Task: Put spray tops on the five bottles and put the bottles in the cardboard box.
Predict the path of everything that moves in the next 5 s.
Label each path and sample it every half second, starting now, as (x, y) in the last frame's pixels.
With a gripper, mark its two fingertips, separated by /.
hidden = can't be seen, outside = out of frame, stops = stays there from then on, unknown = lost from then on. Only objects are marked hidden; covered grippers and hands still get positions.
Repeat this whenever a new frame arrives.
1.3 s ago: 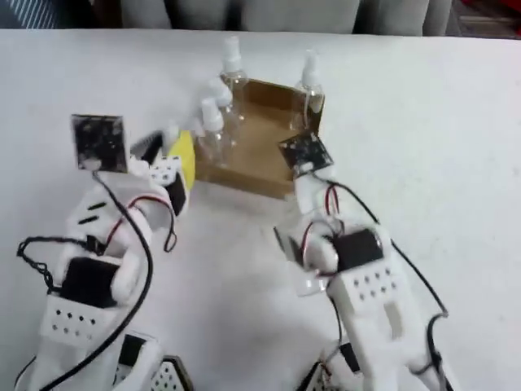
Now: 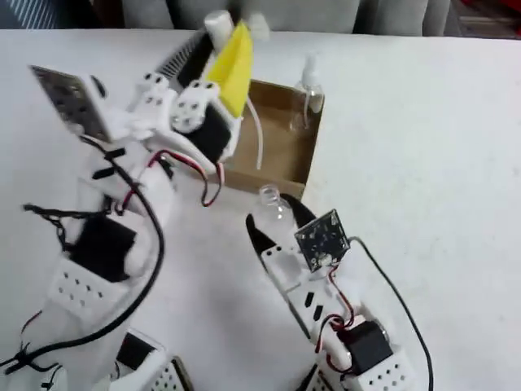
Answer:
white spray top: (234, 70) (242, 104) (251, 139) (258, 168) (262, 179) (266, 190) (256, 189) (249, 188) (255, 189) (275, 192) (280, 185)
left gripper: (207, 29)/(243, 21) (218, 70)/(252, 63) (230, 111)/(261, 106) (241, 145)/(269, 141) (250, 151)/(277, 151) (260, 158)/(284, 161) (244, 163)/(266, 168) (232, 167)/(253, 172) (243, 164)/(264, 171) (269, 166)/(295, 176) (262, 176)/(304, 198)
right gripper: (249, 214)/(282, 194) (249, 215)/(282, 194) (249, 215)/(282, 194) (249, 215)/(282, 194) (250, 216)/(283, 196) (251, 217)/(283, 197) (257, 213)/(291, 194) (260, 211)/(295, 193) (256, 214)/(290, 196) (256, 215)/(291, 197) (259, 210)/(296, 194)

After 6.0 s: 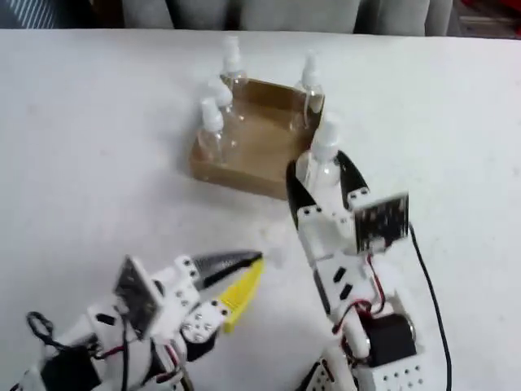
clear plastic bottle: (314, 183) (290, 175) (269, 187) (281, 180) (307, 160) (309, 150) (305, 143) hidden hidden hidden hidden
white spray top: (326, 143) (305, 128) (297, 165) (316, 172) (336, 148) hidden hidden hidden hidden hidden hidden
left gripper: (261, 255)/(263, 260) (281, 244)/(286, 253) (278, 231)/(285, 242) (250, 222)/(256, 230) (204, 211)/(210, 215) (183, 216)/(189, 219) (167, 225)/(173, 227) (160, 228)/(167, 231) stops
right gripper: (291, 161)/(339, 151) (268, 153)/(317, 148) (254, 173)/(296, 165) (273, 168)/(310, 162) (301, 148)/(339, 147) (300, 136)/(336, 135) (290, 127)/(326, 124) (284, 125)/(320, 120) (281, 126)/(316, 122) (279, 124)/(314, 119) (278, 123)/(314, 118)

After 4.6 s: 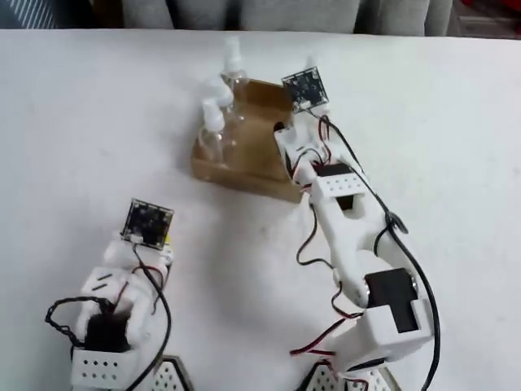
left gripper: (160, 228)/(167, 231) (160, 228)/(167, 231) (160, 228)/(167, 231) (160, 228)/(167, 231) (160, 228)/(167, 231) (160, 228)/(167, 231) (160, 228)/(166, 231) (160, 228)/(166, 231) (160, 228)/(166, 231) (160, 228)/(166, 231) (160, 240)/(166, 243)
right gripper: (278, 123)/(314, 118) (278, 123)/(313, 118) (278, 127)/(313, 121) (278, 137)/(312, 129) (279, 137)/(330, 122) (276, 132)/(337, 111) (277, 123)/(342, 102) (314, 153)/(378, 135) (360, 203)/(390, 201) (359, 231)/(374, 231) (348, 257)/(358, 256)

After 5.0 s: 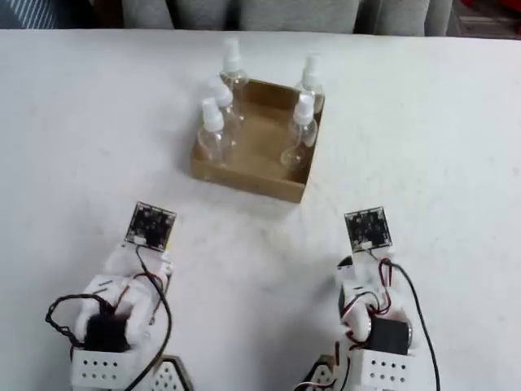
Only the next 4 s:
left gripper: (160, 240)/(166, 243) (159, 257)/(164, 259) stops
right gripper: (348, 257)/(358, 256) (346, 273)/(356, 270) stops

